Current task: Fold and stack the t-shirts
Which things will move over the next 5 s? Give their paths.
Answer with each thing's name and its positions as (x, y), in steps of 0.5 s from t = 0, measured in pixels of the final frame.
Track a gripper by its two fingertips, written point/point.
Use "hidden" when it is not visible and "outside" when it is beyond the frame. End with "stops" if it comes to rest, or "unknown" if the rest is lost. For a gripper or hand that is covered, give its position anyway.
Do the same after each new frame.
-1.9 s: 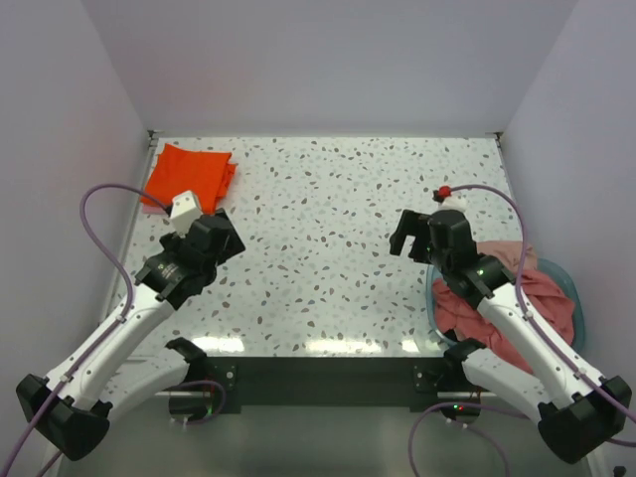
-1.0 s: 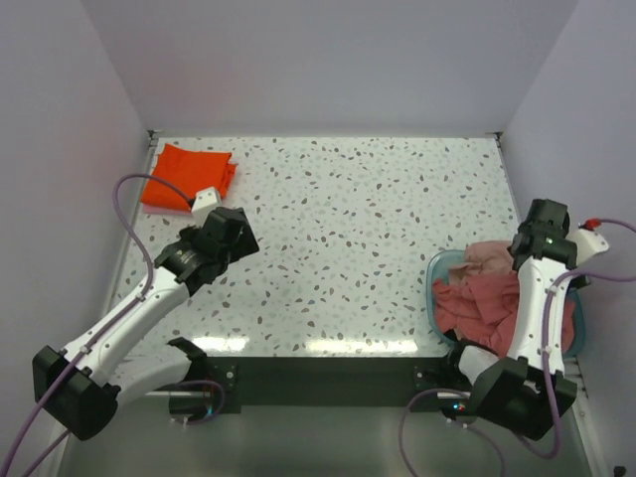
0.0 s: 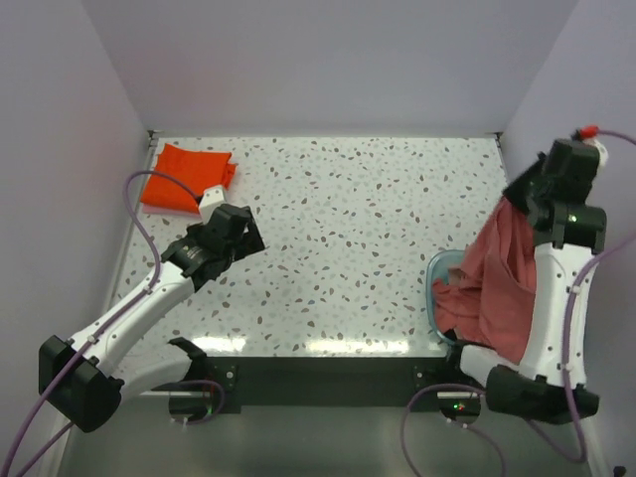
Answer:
dusty red t-shirt: (499, 289) (366, 219) (333, 235) (337, 241) (340, 240) (342, 235) (310, 229) (263, 165) (273, 161) (302, 148) (311, 172)
robot's left gripper: (221, 250)/(255, 239) (208, 254)/(242, 239) (198, 261)/(233, 244) (221, 251)/(253, 237) (262, 243)/(291, 236) (289, 228)/(289, 228) (259, 176)/(259, 176) (183, 85)/(183, 85) (214, 51)/(214, 51) (228, 13)/(228, 13) (234, 220)/(237, 218)
robot's right gripper: (510, 186)/(511, 186) (321, 109)/(322, 109) (384, 226)/(404, 227) (354, 258)/(388, 254) (335, 324)/(365, 312) (353, 310)/(353, 310) (372, 230)/(373, 230) (407, 127)/(407, 127) (389, 87)/(390, 87) (419, 43)/(420, 43) (400, 236)/(401, 237)

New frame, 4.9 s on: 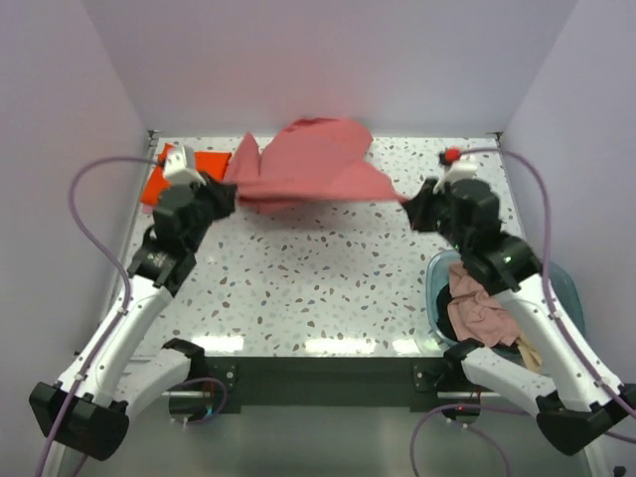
dusty red t-shirt: (310, 167) (317, 204) (320, 219) (322, 224) (319, 222) (315, 214) (312, 212) stops
robot's left gripper: (230, 185)/(232, 185) (202, 273)/(232, 253) (270, 234)/(299, 223) (275, 237)/(302, 226) (271, 189)/(298, 181) (273, 167)/(299, 160) (229, 187)/(261, 177) (217, 297)/(247, 282) (228, 288)/(249, 278) (246, 278)/(246, 278) (237, 284)/(237, 284)
robot's right gripper: (406, 203)/(407, 203) (372, 289)/(403, 292) (322, 185)/(352, 184) (322, 201)/(350, 197) (321, 260)/(351, 256) (317, 241)/(348, 239) (350, 252)/(384, 253) (368, 272)/(402, 277) (370, 276)/(404, 281) (374, 277)/(408, 283) (374, 281)/(404, 286)

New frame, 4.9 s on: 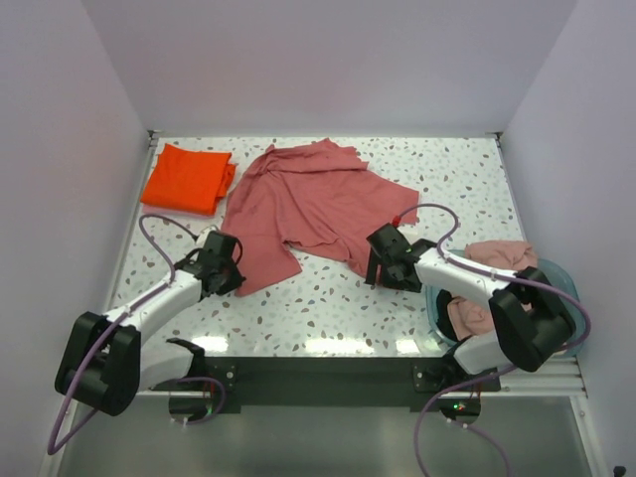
dusty red t-shirt: (309, 213) (308, 213) (308, 214) (311, 204) (259, 224) (272, 252) (315, 248) (328, 225) (306, 186) (281, 178) (268, 231)
robot's left gripper: (238, 283)/(238, 283) (234, 285)/(234, 285) (231, 284)/(231, 284) (211, 181)/(211, 181) (38, 86)/(38, 86) (61, 99)/(61, 99) (218, 111)/(218, 111) (249, 127)/(249, 127) (224, 114)/(224, 114) (49, 76)/(49, 76) outside
robot's right gripper: (374, 281)/(404, 287) (383, 280)/(407, 286) (387, 272)/(390, 273) (398, 219)/(398, 219) (460, 175)/(460, 175) (461, 176)/(461, 176) (414, 153)/(415, 154) (407, 151)/(408, 151) (416, 140)/(416, 140) (495, 114)/(495, 114) (534, 159)/(535, 159)

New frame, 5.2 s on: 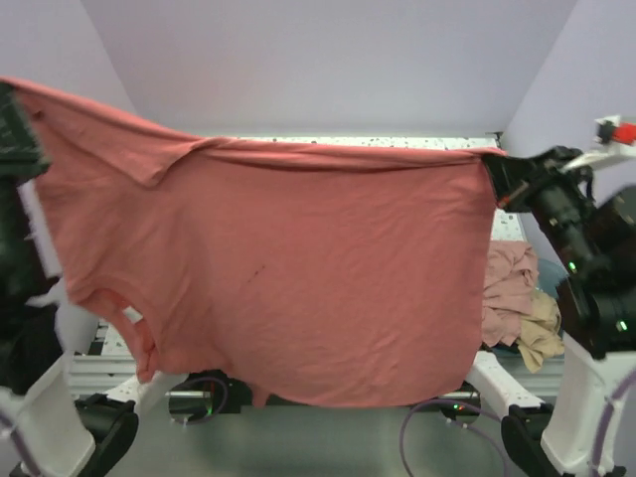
dusty red t-shirt: (273, 254) (314, 257) (320, 242) (320, 242) (323, 252) (327, 258) (325, 260) (327, 261) (325, 257) (332, 236) (336, 223)
robot's left gripper: (5, 75)/(5, 75) (224, 123)/(224, 123) (242, 130)/(242, 130) (229, 149)/(229, 149) (225, 193)/(225, 193) (236, 231)/(236, 231) (211, 291)/(237, 267) (232, 224)/(260, 204) (239, 225)/(266, 210) (253, 187)/(279, 175) (260, 166)/(286, 154)
robot's right gripper: (489, 150)/(489, 150) (417, 165)/(417, 165) (406, 160)/(407, 160) (409, 161)/(410, 161) (417, 160)/(417, 161) (419, 170)/(420, 170) (412, 188)/(439, 192) (388, 169)/(416, 173) (391, 182)/(418, 188) (416, 181)/(442, 191) (421, 173)/(448, 182)

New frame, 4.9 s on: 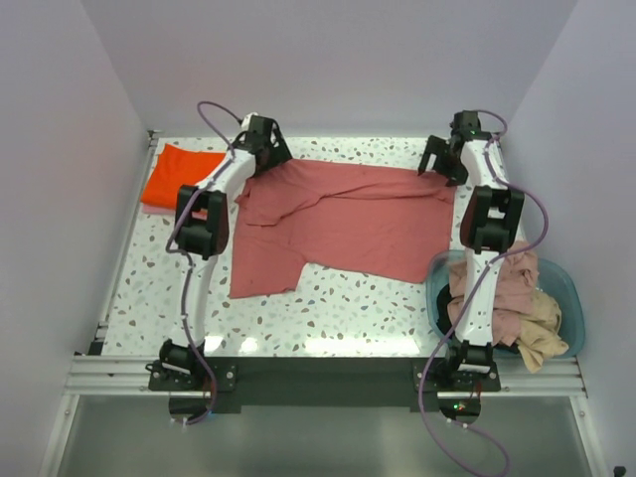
dusty red t-shirt: (336, 223) (336, 223) (336, 223) (336, 223) (336, 223) (336, 223) (336, 221) (339, 219) (344, 213) (346, 204) (343, 198)
robot's left gripper: (261, 170)/(286, 158) (239, 156)/(270, 142) (210, 279)/(242, 264) (215, 305)/(244, 289) (242, 281)/(242, 281) (240, 280)/(240, 280) (240, 280)/(240, 280) (243, 263)/(243, 263) (250, 233)/(250, 233) (256, 199)/(256, 199) (260, 173)/(260, 173)
robot's right gripper: (420, 174)/(447, 184) (416, 156)/(448, 164) (383, 240)/(417, 246) (375, 266)/(407, 277) (384, 256)/(411, 275) (383, 256)/(407, 279) (384, 252)/(404, 274) (399, 268)/(399, 268) (399, 253)/(399, 253) (403, 231)/(403, 231) (400, 207)/(400, 207)

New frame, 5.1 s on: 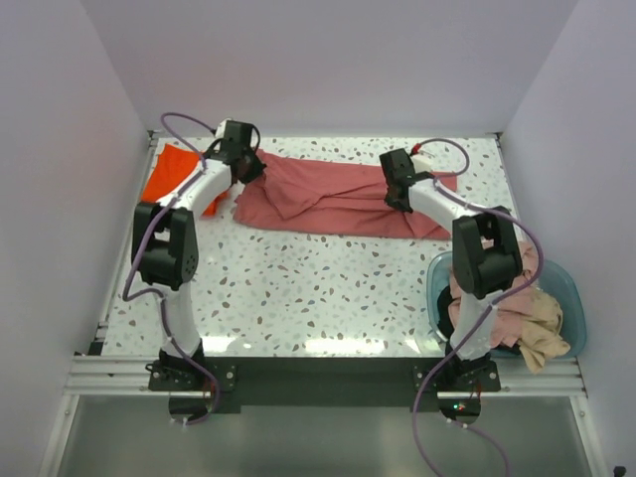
robot's left gripper: (260, 173)/(260, 173) (246, 168)/(270, 151) (242, 199)/(269, 183) (247, 200)/(275, 185) (247, 202)/(274, 187) (258, 197)/(285, 183) (269, 195)/(291, 184) (287, 173)/(288, 173) (284, 162)/(308, 150) (270, 183)/(299, 172) (281, 180)/(308, 170)
robot's right gripper: (400, 204)/(400, 204) (394, 196)/(417, 203) (409, 213)/(437, 213) (418, 220)/(441, 217) (445, 184)/(469, 185) (404, 209)/(428, 215) (392, 214)/(420, 222) (393, 214)/(421, 223) (394, 215)/(422, 223) (395, 181)/(424, 188) (390, 194)/(418, 201)

